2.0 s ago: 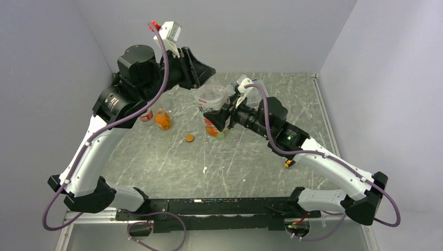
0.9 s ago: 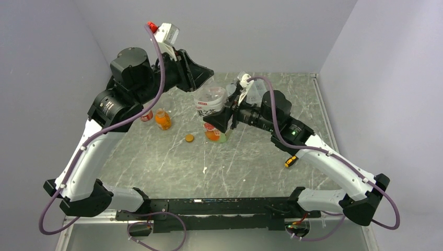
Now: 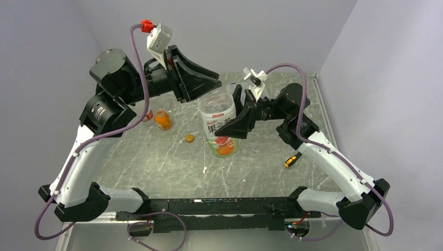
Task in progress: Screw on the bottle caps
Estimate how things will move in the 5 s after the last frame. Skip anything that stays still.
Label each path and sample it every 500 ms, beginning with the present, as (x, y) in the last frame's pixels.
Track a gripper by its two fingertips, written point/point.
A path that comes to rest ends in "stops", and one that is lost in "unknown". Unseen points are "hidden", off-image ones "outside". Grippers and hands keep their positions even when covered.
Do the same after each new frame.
large clear juice bottle: (219, 120) (221, 127) (220, 119) (220, 107) (218, 102) (217, 102) (217, 102) (217, 102) (217, 102) (220, 109) (220, 119)
white bottle cap: hidden (215, 90) (212, 84) (215, 73) hidden hidden hidden hidden hidden hidden (214, 82)
robot's left gripper: (219, 76)/(221, 82) (220, 84)/(220, 91) (213, 70)/(217, 89) (195, 54)/(209, 63) (202, 56)/(218, 60) (208, 60)/(221, 63) (210, 61)/(220, 64) (210, 63)/(220, 64) (212, 64)/(219, 65) (219, 68)/(224, 71) (220, 76)/(223, 86)
robot's right gripper: (215, 132)/(211, 118) (219, 140)/(212, 126) (216, 133)/(212, 118) (213, 111)/(220, 100) (209, 106)/(221, 98) (209, 105)/(221, 97) (208, 105)/(221, 97) (209, 105)/(221, 97) (209, 106)/(221, 98) (212, 115)/(218, 103) (214, 129)/(213, 115)

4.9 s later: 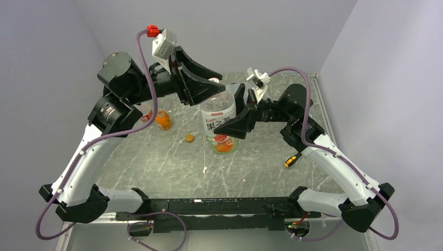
large clear juice bottle: (219, 119) (221, 121) (224, 110) (218, 105) (215, 101) (215, 101) (215, 101) (217, 111) (220, 121) (227, 112) (225, 99)
white bottle cap: (214, 82) (213, 85) (219, 76) hidden hidden hidden hidden hidden (213, 85) (222, 77) (220, 65)
robot's left gripper: (221, 76)/(224, 85) (214, 74)/(217, 90) (211, 78)/(214, 96) (192, 50)/(207, 61) (198, 58)/(217, 62) (200, 61)/(216, 64) (206, 63)/(214, 64) (214, 66)/(220, 68) (216, 78)/(218, 84) (211, 79)/(211, 101) (193, 60)/(209, 72)
robot's right gripper: (214, 129)/(213, 114) (215, 130)/(214, 116) (216, 120)/(218, 105) (208, 109)/(218, 99) (206, 106)/(218, 97) (206, 105)/(219, 97) (206, 105)/(219, 97) (213, 111)/(221, 101) (216, 130)/(213, 116) (222, 129)/(219, 113) (217, 102)/(227, 92)

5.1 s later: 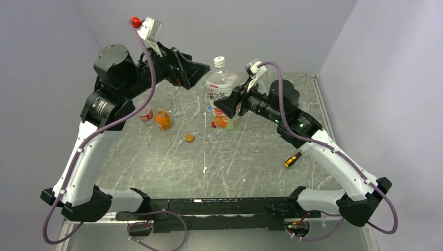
large clear juice bottle: (224, 96) (216, 101) (217, 101) (219, 103) (222, 115) (223, 120) (221, 112) (217, 105) (216, 101) (218, 102) (219, 103)
white bottle cap: (219, 62) hidden hidden hidden hidden (214, 87) (215, 83) hidden hidden hidden hidden
robot's left gripper: (192, 57)/(209, 66) (199, 59)/(221, 63) (201, 61)/(219, 64) (210, 63)/(217, 64) (220, 75)/(224, 80) (222, 84)/(225, 111) (200, 60)/(217, 78) (201, 54)/(219, 60) (196, 58)/(211, 60) (202, 62)/(213, 63) (211, 64)/(218, 66)
robot's right gripper: (215, 102)/(225, 93) (207, 106)/(219, 98) (208, 104)/(220, 96) (209, 104)/(221, 95) (214, 123)/(215, 110) (221, 137)/(214, 120) (215, 110)/(221, 98) (206, 108)/(217, 100) (207, 104)/(219, 96) (206, 105)/(218, 97) (211, 109)/(219, 100)

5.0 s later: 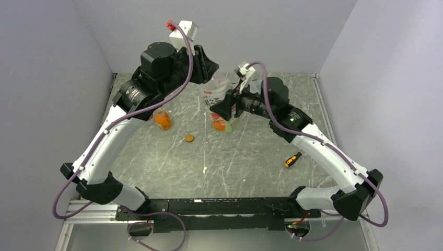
large clear juice bottle: (219, 102) (220, 117) (223, 111) (218, 102) (217, 101) (217, 101) (217, 101) (218, 101) (218, 106) (217, 121) (215, 118)
white bottle cap: hidden (211, 87) (215, 76) (211, 67) hidden hidden hidden hidden hidden (208, 86) (206, 88)
robot's left gripper: (211, 64)/(217, 65) (218, 77)/(219, 83) (213, 76)/(219, 96) (194, 49)/(213, 56) (197, 61)/(215, 63) (200, 65)/(214, 66) (204, 65)/(217, 66) (210, 64)/(216, 64) (211, 69)/(217, 69) (218, 80)/(219, 86) (213, 76)/(218, 95)
robot's right gripper: (211, 107)/(220, 98) (216, 128)/(210, 115) (216, 120)/(215, 106) (211, 105)/(221, 96) (208, 105)/(220, 98) (208, 105)/(221, 98) (208, 105)/(221, 98) (208, 105)/(221, 98) (210, 111)/(219, 102) (213, 130)/(207, 118) (210, 123)/(210, 109)

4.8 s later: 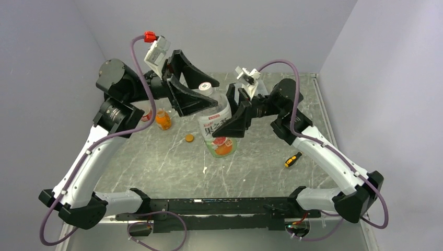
large clear juice bottle: (216, 122) (214, 110) (213, 104) (214, 103) (213, 103) (214, 109) (217, 122) (218, 118) (217, 107) stops
white bottle cap: (206, 88) hidden hidden hidden hidden hidden (207, 92) (208, 82) (210, 73) hidden hidden
robot's left gripper: (218, 83)/(217, 100) (199, 54)/(215, 63) (197, 63)/(212, 65) (195, 65)/(208, 66) (201, 67)/(209, 68) (206, 68)/(212, 69) (214, 79)/(216, 85) (217, 84)/(217, 111) (196, 50)/(216, 58) (192, 63)/(210, 63) (196, 67)/(210, 66)
robot's right gripper: (212, 132)/(207, 119) (208, 113)/(215, 103) (203, 110)/(215, 102) (204, 108)/(216, 101) (204, 109)/(216, 101) (207, 112)/(216, 103) (211, 130)/(208, 117) (215, 134)/(209, 120) (208, 111)/(216, 102) (203, 109)/(215, 101) (205, 107)/(218, 100)

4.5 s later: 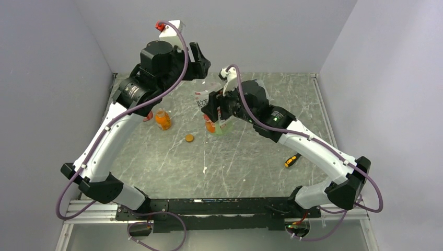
large clear juice bottle: (213, 103) (214, 106) (216, 108) (218, 111) (220, 114) (220, 112) (218, 104) stops
robot's left gripper: (192, 63)/(209, 63) (197, 67)/(209, 66) (206, 69)/(211, 69) (214, 72)/(217, 74) (221, 88)/(220, 94) (212, 69)/(221, 86) (199, 58)/(215, 62) (195, 64)/(208, 63) (198, 67)/(209, 66) (202, 68)/(209, 67) (204, 69)/(210, 68)
robot's right gripper: (203, 108)/(215, 101) (205, 107)/(218, 100) (208, 108)/(219, 101) (210, 120)/(213, 109) (219, 136)/(211, 123) (213, 120)/(216, 106) (209, 109)/(220, 100) stops

